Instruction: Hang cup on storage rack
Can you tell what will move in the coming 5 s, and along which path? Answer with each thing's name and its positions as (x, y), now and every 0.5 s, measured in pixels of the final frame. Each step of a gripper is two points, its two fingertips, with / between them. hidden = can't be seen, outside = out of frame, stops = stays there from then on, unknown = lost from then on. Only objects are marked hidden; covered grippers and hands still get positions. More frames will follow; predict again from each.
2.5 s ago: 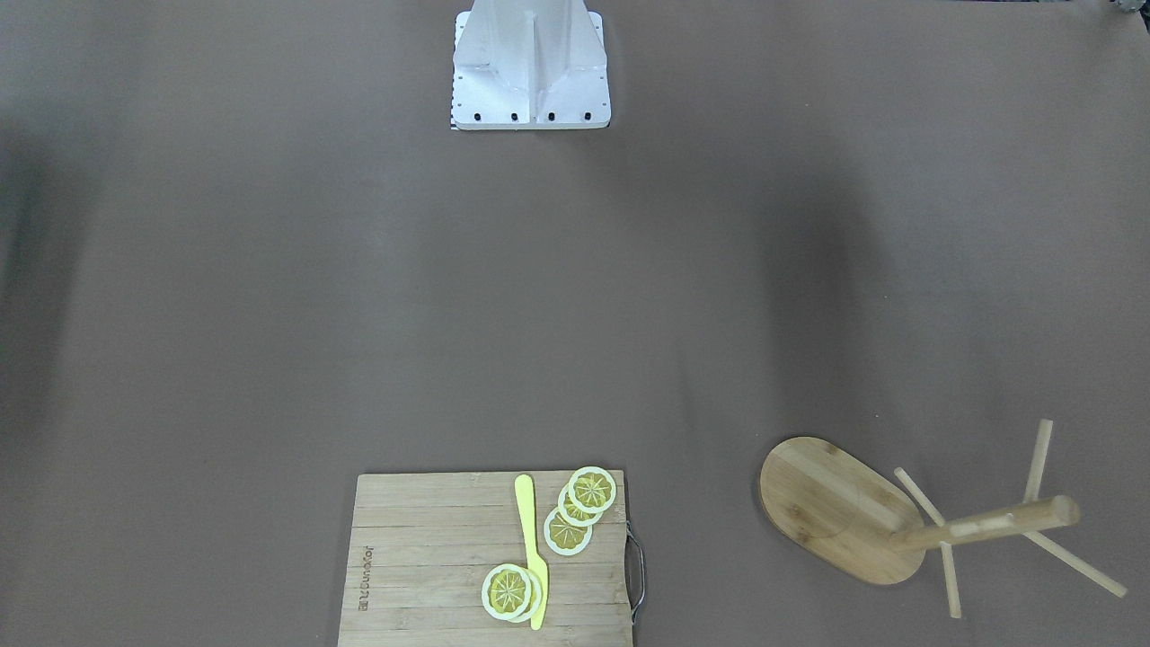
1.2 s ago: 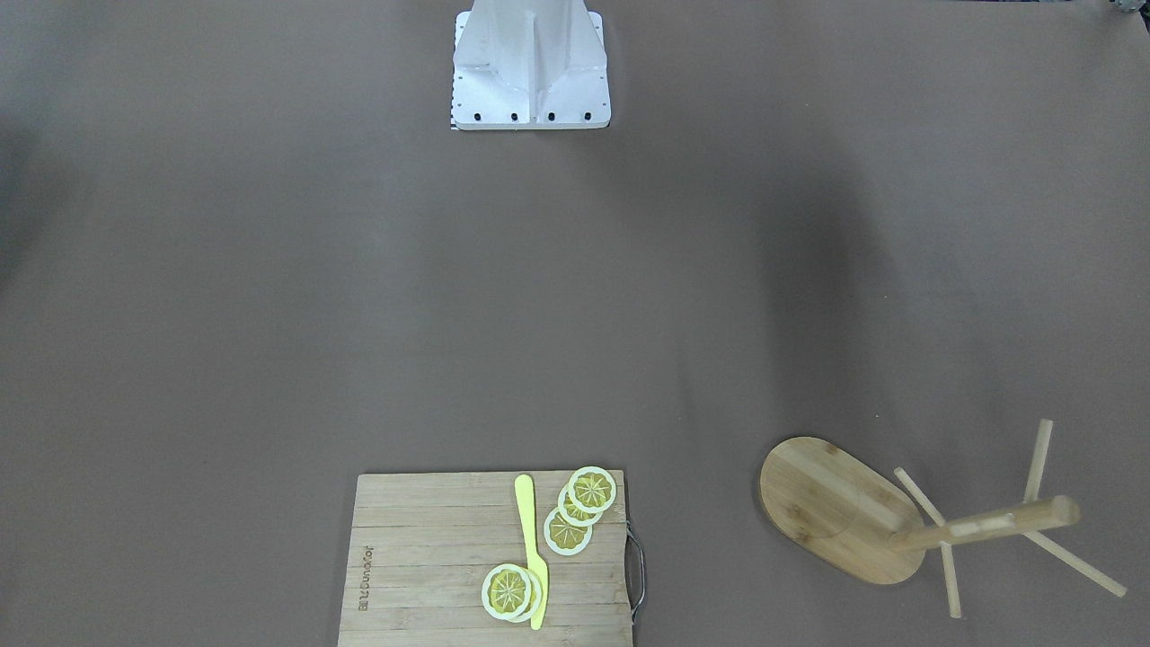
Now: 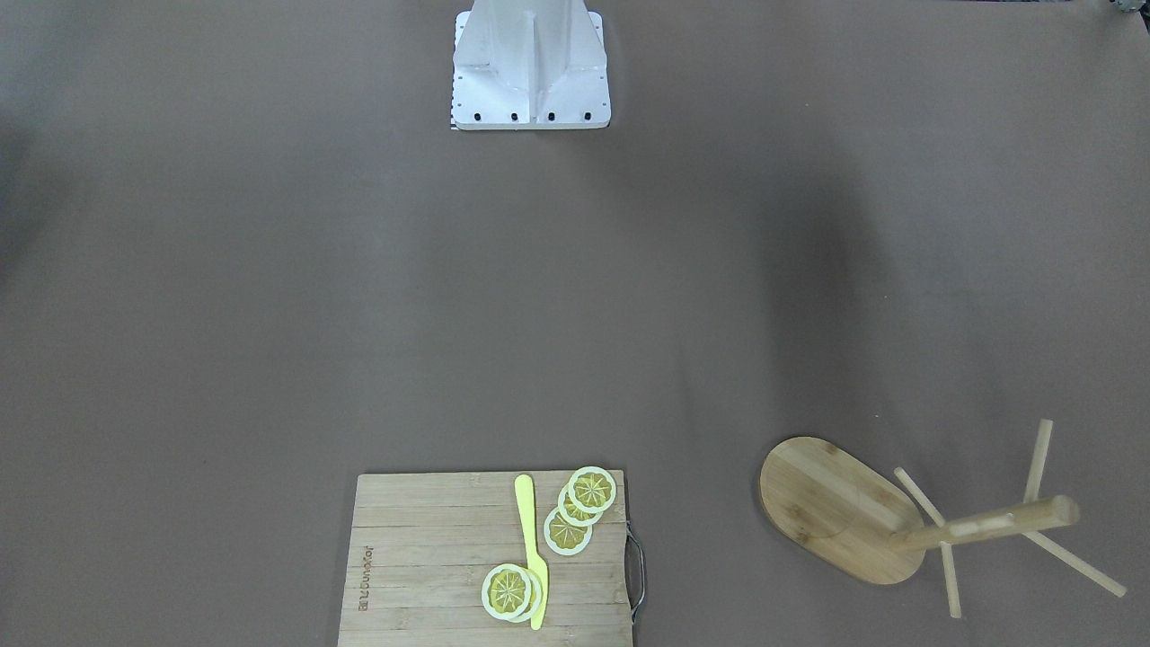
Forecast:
blue mug with yellow interior: hidden hidden hidden hidden hidden hidden hidden (152, 408) (283, 367) (379, 347) (458, 336)
robot's right gripper: outside outside outside outside outside outside outside (140, 385)/(139, 383) (274, 334)/(273, 332) (367, 305)/(366, 303) (446, 306)/(445, 304)

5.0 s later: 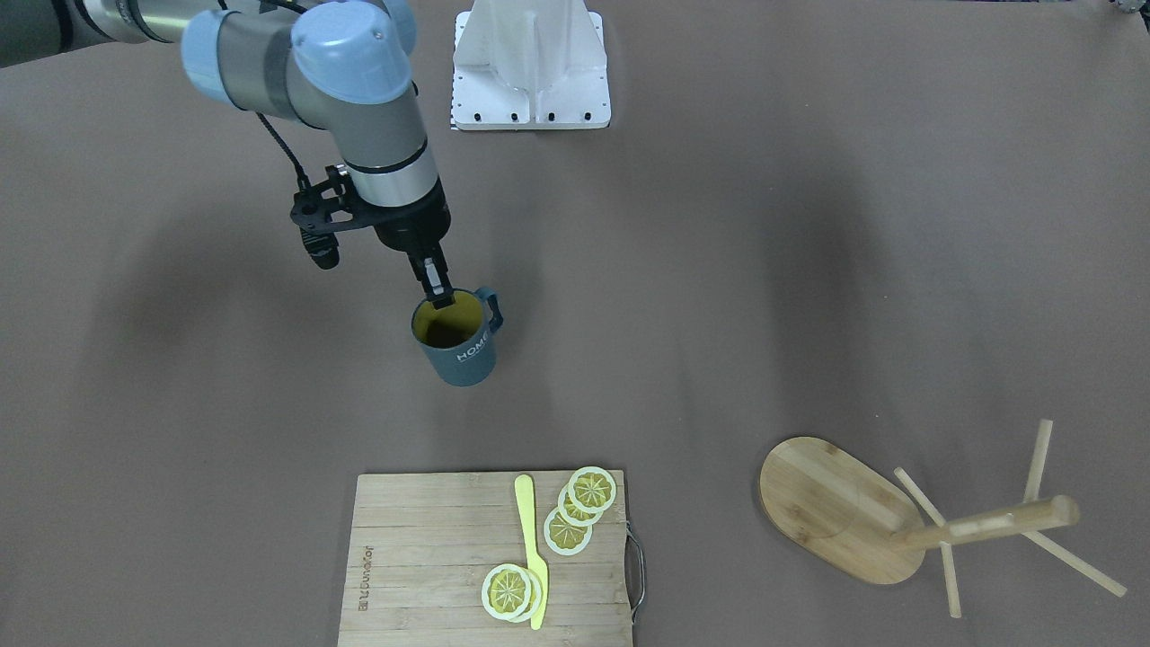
blue mug with yellow interior: (456, 336) (508, 341) (557, 345) (551, 347) (548, 347) (548, 342) stops
robot's right gripper: (444, 306)/(443, 304) (507, 307)/(506, 305) (545, 314)/(544, 311) (538, 321)/(537, 318) (538, 315)/(537, 313) (539, 309)/(539, 306) (540, 308)/(539, 304) (548, 323)/(534, 277) (540, 306)/(521, 249) (446, 315)/(425, 256) (319, 327)/(293, 267)

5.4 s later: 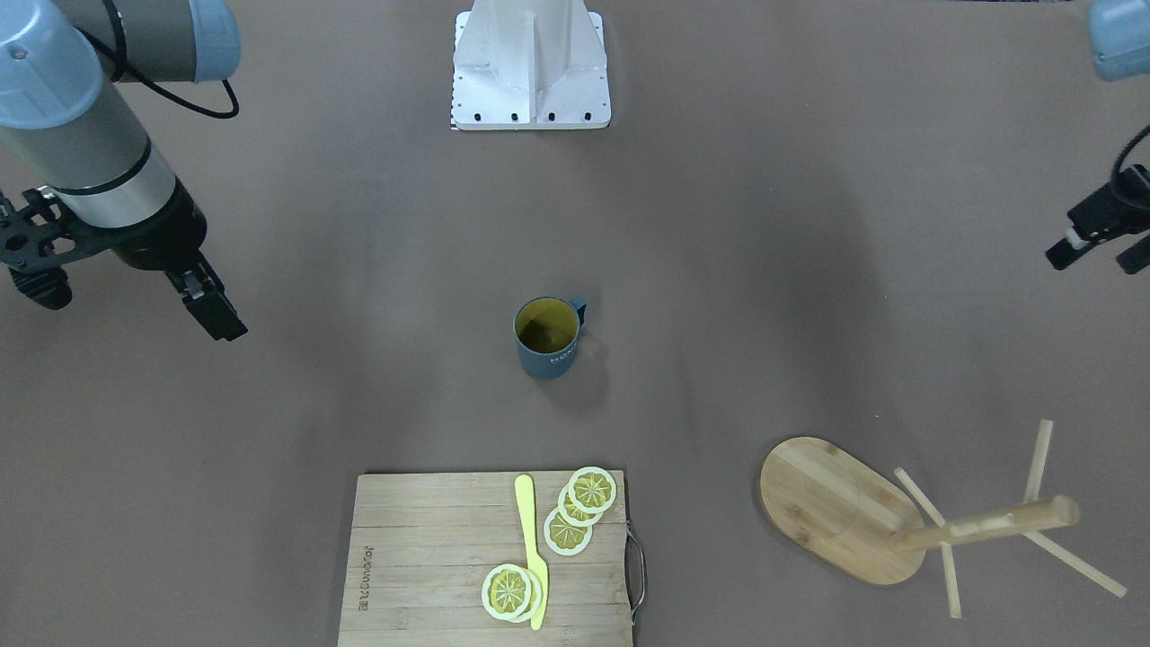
robot's left gripper: (1123, 271)/(1056, 265) (947, 268)/(874, 249) (778, 339)/(710, 305) (699, 354)/(641, 314) (611, 305)/(563, 265) (600, 299)/(555, 259) (606, 314)/(561, 276) (602, 327)/(560, 292) (591, 331)/(557, 303) (574, 321)/(562, 310) (561, 310)/(551, 300)
robot's right gripper: (238, 333)/(205, 275) (161, 330)/(102, 290) (122, 332)/(51, 302) (127, 332)/(55, 304) (140, 332)/(68, 307) (149, 331)/(76, 307) (155, 329)/(82, 306) (158, 328)/(86, 305) stops

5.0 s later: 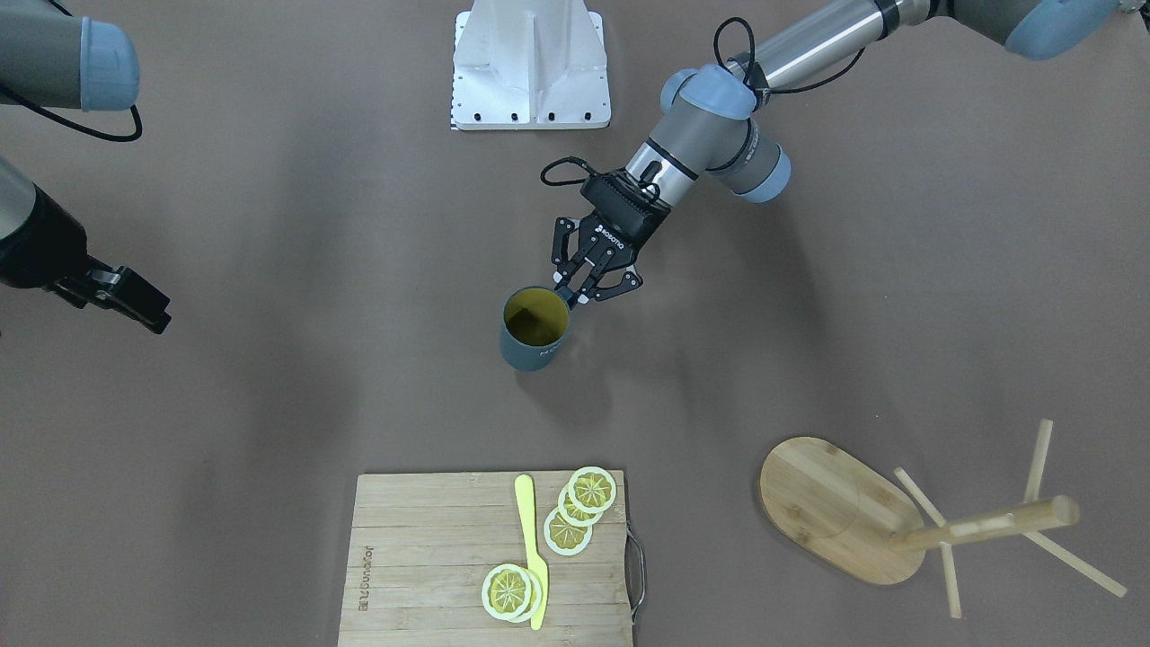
blue mug with yellow interior: (535, 329) (598, 350) (661, 370) (728, 395) (807, 434) (834, 463) (851, 490) (871, 509) (895, 516) (919, 523) (938, 528)
robot's left gripper: (562, 311)/(552, 301) (558, 295)/(546, 284) (653, 339)/(640, 329) (739, 355)/(731, 348) (796, 391)/(798, 386) (867, 436)/(877, 432) (842, 448)/(852, 445) (841, 462)/(851, 460) (880, 481)/(893, 480) (898, 487)/(913, 487) (909, 477)/(926, 476)
robot's right gripper: (163, 325)/(91, 302) (169, 325)/(96, 303) (177, 326)/(104, 305) (183, 325)/(109, 304) (186, 322)/(112, 302) (192, 322)/(118, 302) stops

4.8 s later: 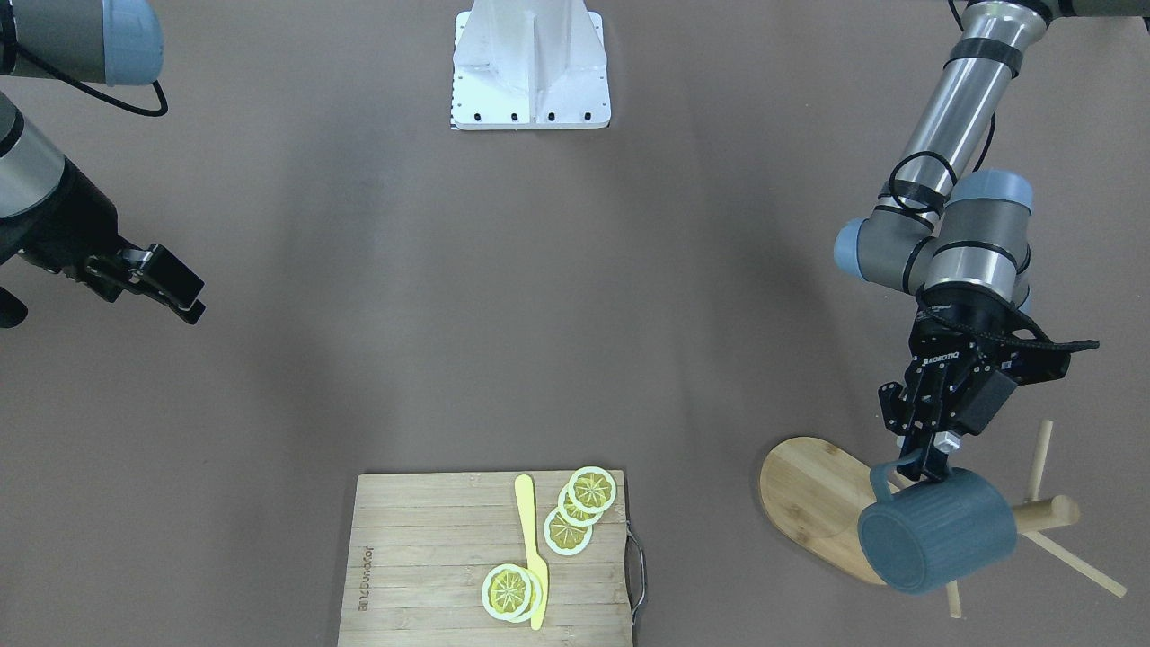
robot's left gripper: (906, 480)/(923, 479) (913, 475)/(930, 474) (917, 477)/(935, 476) (921, 477)/(938, 477) (925, 477)/(942, 477) (923, 474)/(950, 474) (915, 464)/(980, 463) (957, 402)/(1038, 394) (1101, 346)/outside outside outside
robot's right gripper: (196, 315)/(121, 296) (197, 314)/(123, 294) (198, 311)/(124, 293) (199, 311)/(125, 292) (200, 311)/(126, 292) (201, 310)/(126, 292) (201, 309)/(126, 291) (202, 308)/(127, 290) (200, 307)/(125, 289) (185, 303)/(110, 285) (94, 308)/(11, 295)

